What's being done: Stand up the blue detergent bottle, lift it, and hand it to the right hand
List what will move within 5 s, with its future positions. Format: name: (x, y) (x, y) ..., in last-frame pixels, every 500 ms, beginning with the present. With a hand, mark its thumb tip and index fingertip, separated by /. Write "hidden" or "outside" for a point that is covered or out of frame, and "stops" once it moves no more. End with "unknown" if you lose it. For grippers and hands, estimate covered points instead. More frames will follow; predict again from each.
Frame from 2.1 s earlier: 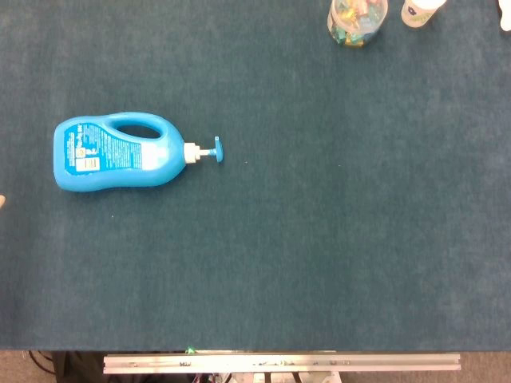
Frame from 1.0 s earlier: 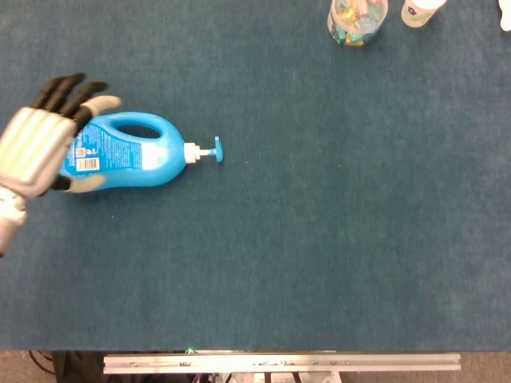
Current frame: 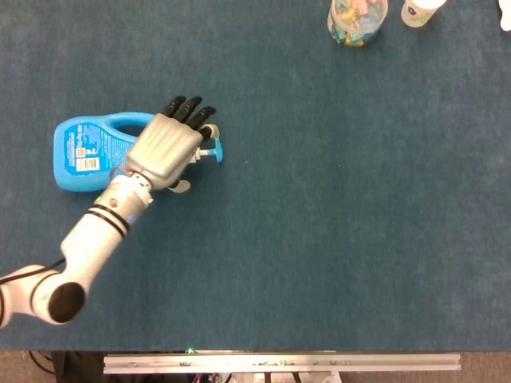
blue detergent pump bottle: (125, 152) (125, 152) (125, 152) (117, 160) (117, 160) (117, 160) (117, 160) (116, 160) (116, 162) (126, 161) (141, 159)
left hand: (188, 184)/(216, 135) (200, 178)/(224, 130) (188, 186)/(212, 141) (178, 207)/(205, 164) (188, 195)/(213, 154) (173, 194)/(202, 157) (179, 192)/(205, 161) (184, 191)/(205, 168) (190, 190)/(201, 172) (194, 182)/(199, 167) (196, 170)/(200, 156)

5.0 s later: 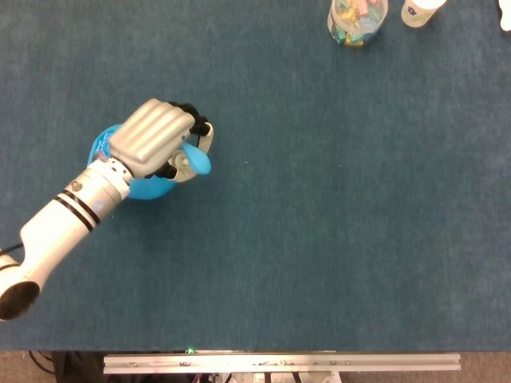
blue detergent pump bottle: (141, 159) (130, 154) (149, 145) (172, 138) (155, 129) (147, 120) (166, 128) (165, 129) (170, 129) (172, 130) (175, 131)
left hand: (196, 170)/(200, 156) (171, 152)/(174, 135) (154, 138)/(154, 122) (144, 120)/(141, 110) (140, 113)/(136, 103) (139, 111)/(135, 102) (137, 110)/(130, 105) (140, 122)/(134, 117) (152, 126)/(147, 118) (159, 136)/(154, 122) (164, 137)/(161, 124)

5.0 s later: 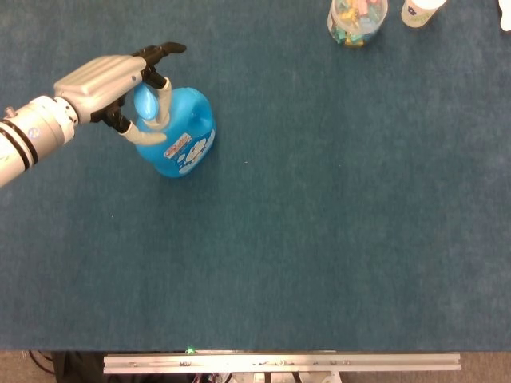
left hand: (164, 137)/(161, 124) (161, 135)/(154, 122) (165, 141)/(160, 115) (160, 127)/(185, 41) (145, 114)/(165, 23) (93, 114)/(95, 20) (73, 144)/(63, 56) (104, 172)/(91, 90) (145, 171)/(129, 91) (174, 160)/(155, 84) (185, 154)/(164, 86)

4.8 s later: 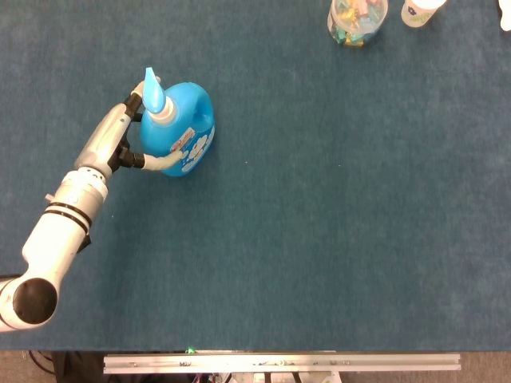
blue detergent pump bottle: (176, 127) (183, 129) (205, 135) (190, 130) (189, 130) (189, 130) (189, 130) (189, 127) (194, 121) (195, 115) (191, 113)
left hand: (181, 154)/(159, 80) (191, 153)/(171, 95) (207, 162)/(201, 97) (189, 157)/(200, 91) (176, 162)/(181, 85) (176, 161)/(172, 79) (184, 156)/(170, 74) (187, 150)/(168, 82) (191, 143)/(174, 81) (186, 140)/(173, 74) (179, 141)/(170, 71)

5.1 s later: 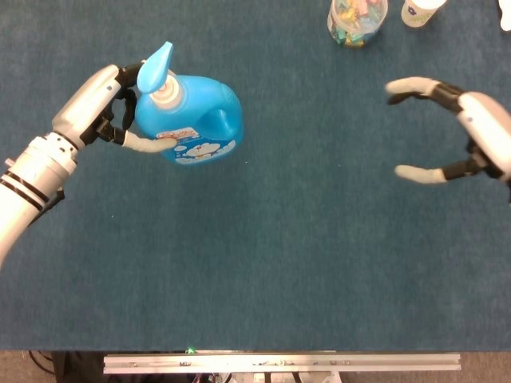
blue detergent pump bottle: (188, 114) (203, 125) (218, 128) (223, 124) (226, 126) (228, 126) (229, 126) (234, 123) (246, 116) (279, 111) (348, 117)
left hand: (176, 142)/(168, 72) (188, 153)/(185, 82) (202, 156)/(200, 85) (208, 151)/(203, 80) (210, 152)/(207, 82) (212, 151)/(213, 85) (212, 150)/(212, 85) (206, 149)/(206, 72) (195, 148)/(195, 48) (163, 146)/(162, 50) (120, 147)/(120, 51)
right hand: (397, 170)/(387, 88) (339, 156)/(324, 82) (289, 149)/(271, 77) (266, 150)/(249, 79) (258, 154)/(241, 85) (252, 157)/(237, 88) (251, 144)/(242, 93) (256, 130)/(250, 91) (268, 121)/(263, 82) (304, 123)/(299, 80) (379, 135)/(378, 88)

